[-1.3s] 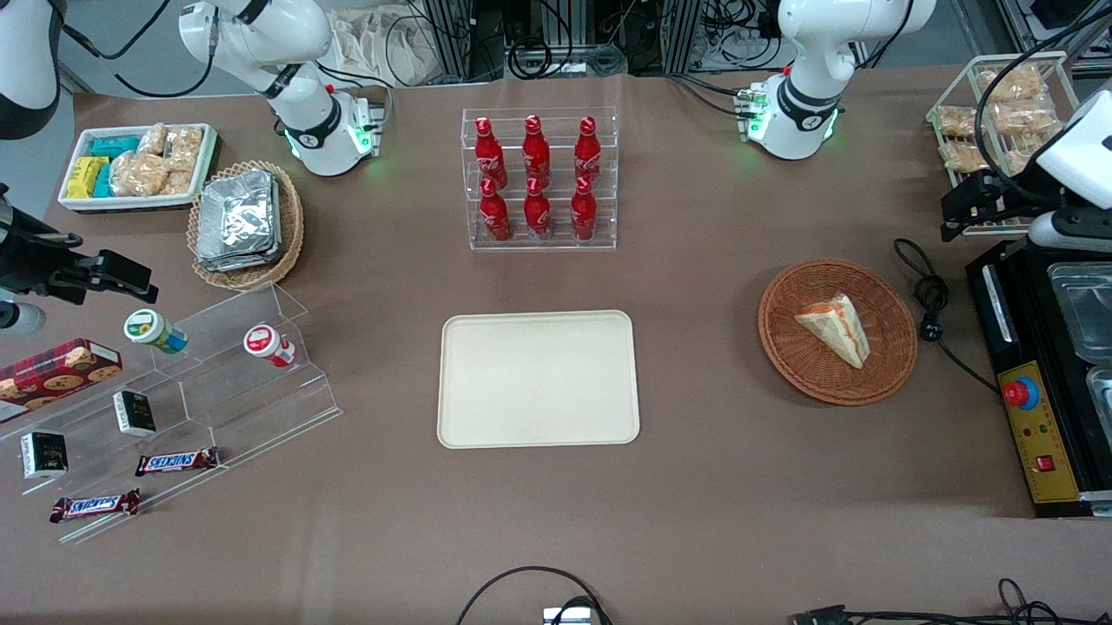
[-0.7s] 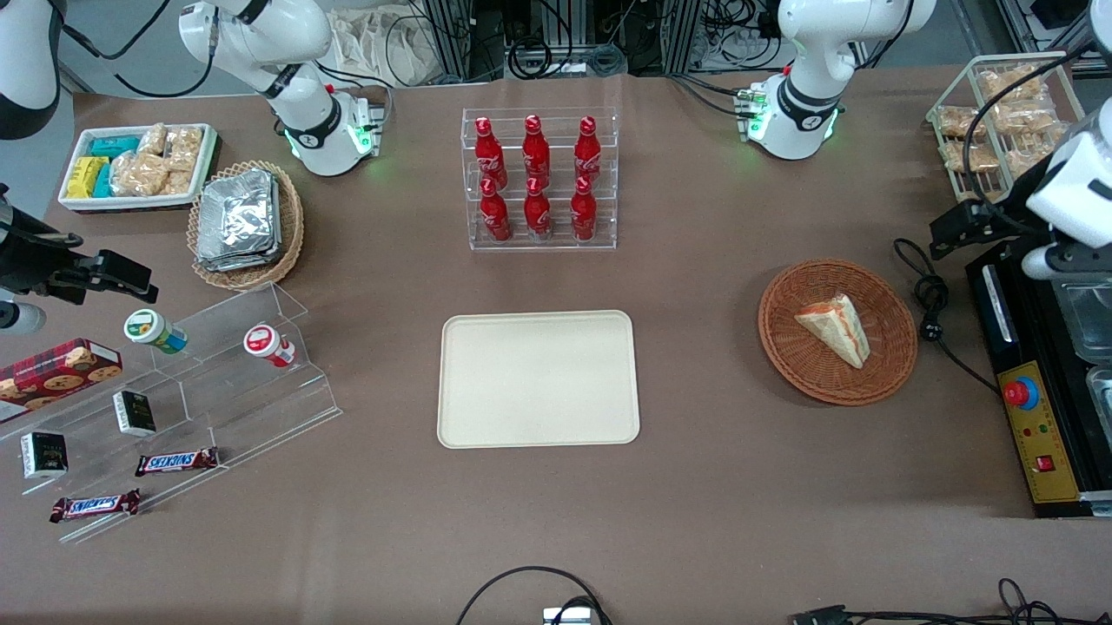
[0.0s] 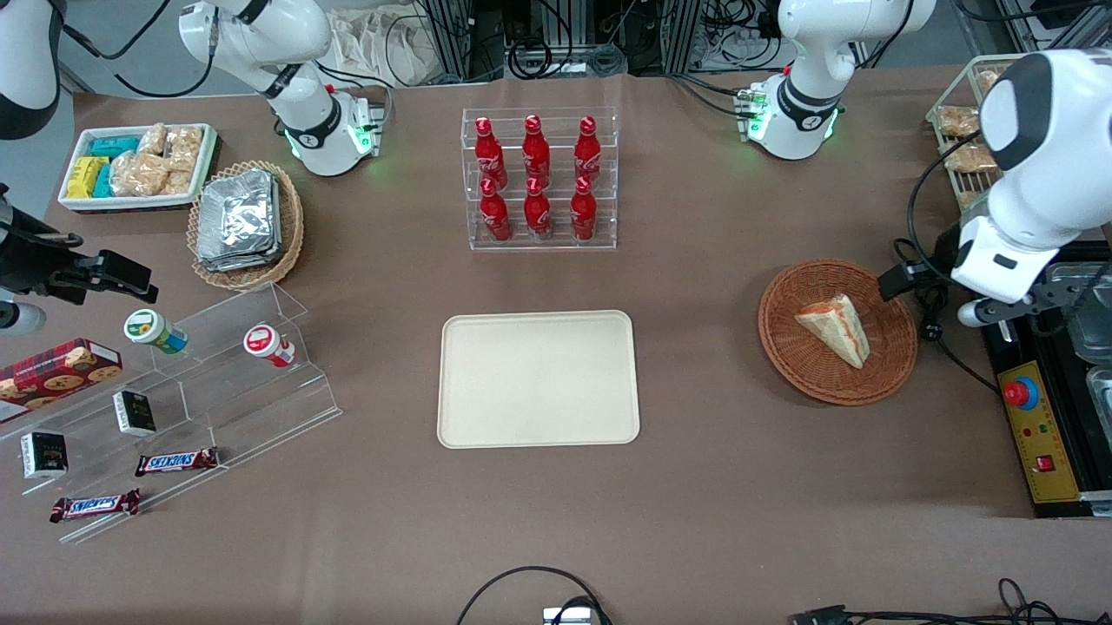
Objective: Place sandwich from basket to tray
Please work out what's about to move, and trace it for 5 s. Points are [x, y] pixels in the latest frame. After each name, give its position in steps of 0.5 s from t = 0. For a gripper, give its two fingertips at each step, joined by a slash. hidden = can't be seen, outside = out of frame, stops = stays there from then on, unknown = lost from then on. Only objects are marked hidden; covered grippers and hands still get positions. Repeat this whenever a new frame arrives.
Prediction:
triangular sandwich: [837, 328] [837, 328] [837, 328] [837, 328] [837, 328] [837, 328] [834, 326] [793, 332] [736, 339] [679, 351] [629, 366]
gripper: [885, 295]/[942, 280] [859, 303]/[905, 280] [844, 312]/[883, 287] [833, 319]/[866, 293] [824, 331]/[854, 305] [826, 328]/[840, 315] [826, 320]/[837, 311] [790, 315]/[806, 310] [729, 312]/[741, 311] [668, 325]/[681, 325] [618, 342]/[630, 342]

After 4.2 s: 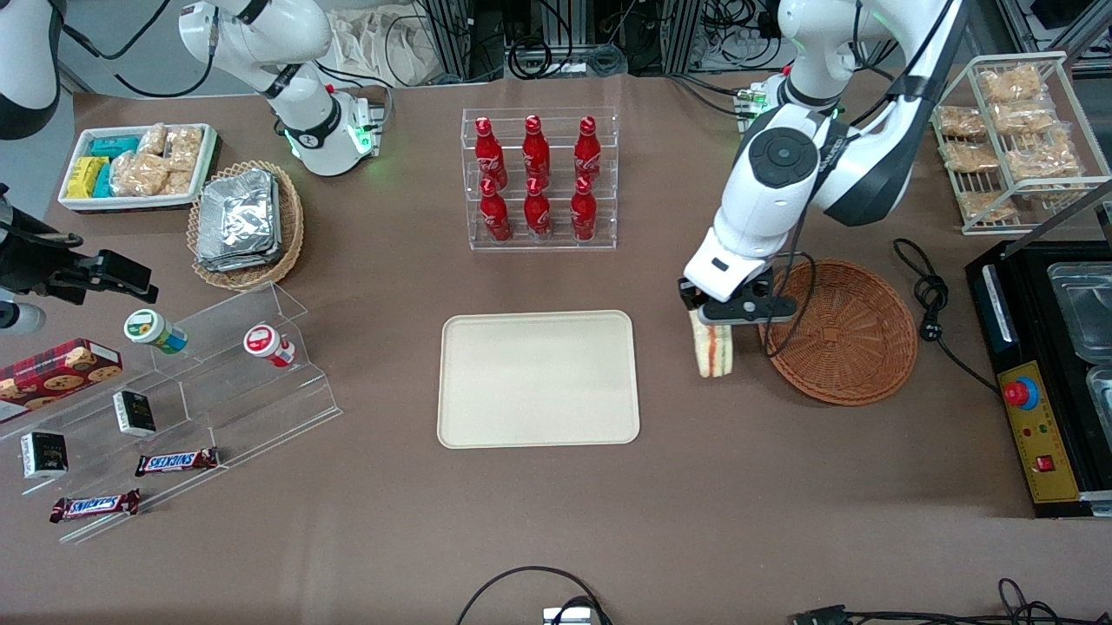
triangular sandwich: [711, 342] [661, 357] [611, 371] [606, 369] [602, 366] [598, 363] [598, 363] hidden [598, 363] stops
gripper: [705, 315]/[717, 314] [646, 331]/[658, 331] [606, 345]/[618, 346] [596, 349]/[607, 350] [595, 349]/[607, 350] [587, 347]/[613, 350] [579, 353]/[620, 355] [597, 380]/[650, 371] [705, 409]/[764, 386] [785, 397]/[848, 373] [836, 369]/[903, 352]

